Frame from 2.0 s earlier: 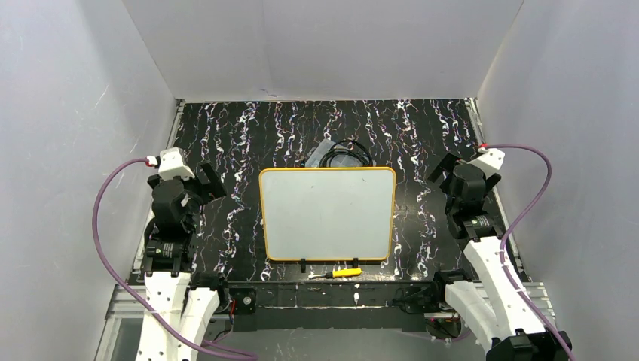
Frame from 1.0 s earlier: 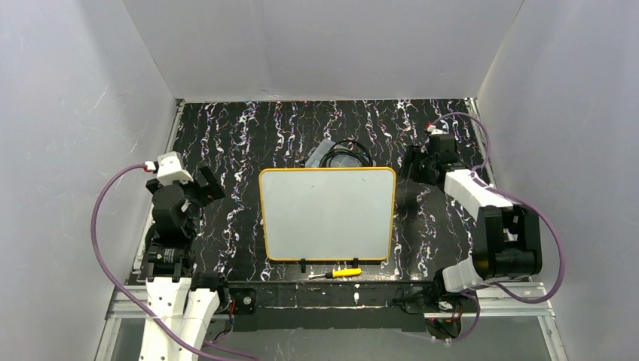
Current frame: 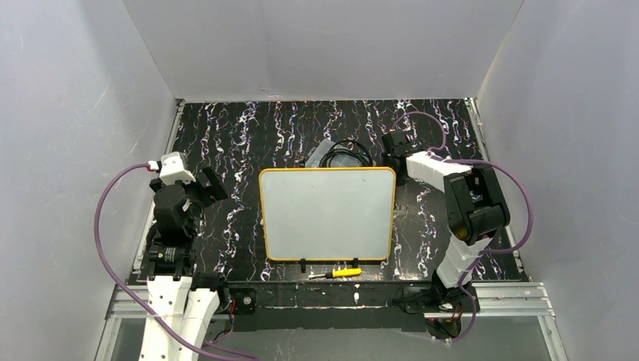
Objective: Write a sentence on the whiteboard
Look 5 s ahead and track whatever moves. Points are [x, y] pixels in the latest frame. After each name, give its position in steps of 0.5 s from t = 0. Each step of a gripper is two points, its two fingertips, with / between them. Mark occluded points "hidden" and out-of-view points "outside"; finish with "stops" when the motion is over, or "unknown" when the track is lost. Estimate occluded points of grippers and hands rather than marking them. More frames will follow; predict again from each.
white marker pen: hidden [401, 193] [403, 165] [376, 167] [349, 191] [344, 193] [341, 193] [339, 191] [320, 168] stops
red marker cap: hidden hidden [400, 132] [367, 141] [335, 168] [328, 171] [328, 172] [325, 171] [299, 154] stops
robot's left gripper: [185, 182]/[218, 173] [201, 177]/[232, 174] [231, 153]/[256, 161] [300, 160]/[314, 168] [321, 155]/[336, 156] [324, 155]/[335, 154] [326, 167]/[333, 166] [327, 162]/[328, 161] [298, 140]/[299, 140] [293, 142]/[294, 141] [294, 142]/[294, 142]
robot's right gripper: [386, 183]/[391, 184] [406, 180]/[407, 180] [408, 138]/[409, 138] [368, 148]/[369, 147] [336, 171]/[337, 170] [331, 176]/[332, 175] [327, 176]/[328, 175] [321, 178]/[330, 167] [326, 172]/[342, 154] [327, 172]/[331, 154] [321, 174]/[319, 163]

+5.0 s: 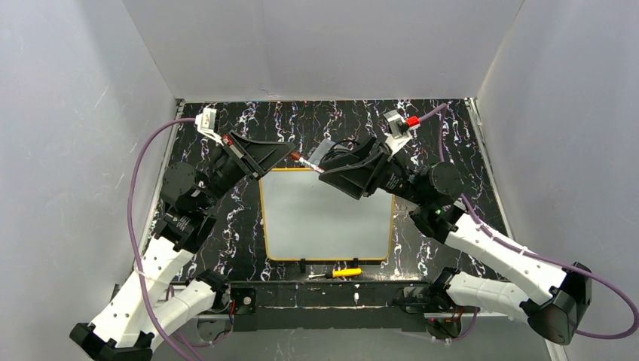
white marker pen: [316, 169] [316, 168] [316, 168] [318, 169] [317, 172] [320, 172] [340, 171] [340, 176] [337, 181] [333, 184] [315, 201]
red marker cap: [295, 156] [295, 156] [295, 156] [297, 158] [291, 155] [263, 131] hidden hidden [250, 218] [254, 216] [255, 215]
robot's left gripper: [294, 143]/[295, 142] [295, 142]/[295, 142] [295, 142]/[295, 142] [293, 144]/[293, 144] [287, 137]/[287, 138] [256, 117]/[257, 117] [236, 166]/[238, 165] [242, 209]/[244, 208] [242, 213]/[250, 209] [219, 199]/[244, 185] [233, 159]/[256, 152]
robot's right gripper: [320, 174]/[319, 164] [316, 172]/[316, 167] [316, 168]/[316, 167] [318, 171]/[318, 169] [321, 174]/[321, 172] [329, 179]/[329, 177] [350, 177]/[351, 176] [343, 184]/[344, 183] [344, 187]/[345, 186] [340, 189]/[342, 187] [323, 202]/[325, 200]

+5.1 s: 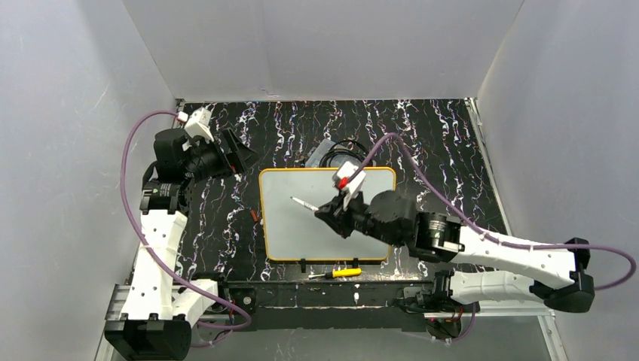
white marker pen: [309, 206] [292, 210] [283, 202] [282, 200] [281, 200] [280, 198] [280, 195] [281, 193] [283, 195] stops
robot's left gripper: [240, 161]/[261, 155] [260, 166]/[270, 165] [264, 166]/[271, 166] stops
robot's right gripper: [315, 211]/[317, 209] [294, 215]/[296, 213] [286, 206]/[287, 204] [283, 204]/[285, 202] [282, 203]/[284, 201] [282, 202]/[284, 200] [283, 197]/[285, 195] [284, 194]/[286, 193] [285, 196]/[287, 194] stops

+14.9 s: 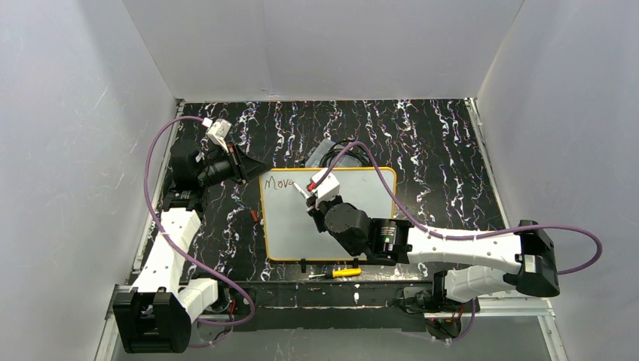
white marker pen: [307, 196] [304, 194] [305, 196] [307, 198] [309, 200] [315, 199] [321, 197] [320, 202] [322, 201] stops
robot's right gripper: [309, 200]/[311, 198] [306, 200]/[308, 198] [305, 202]/[307, 201] [306, 205]/[308, 203] [313, 204]/[315, 203] [318, 205]/[320, 203] [324, 202]/[326, 200] [324, 208]/[326, 206] [326, 206]/[328, 205] stops

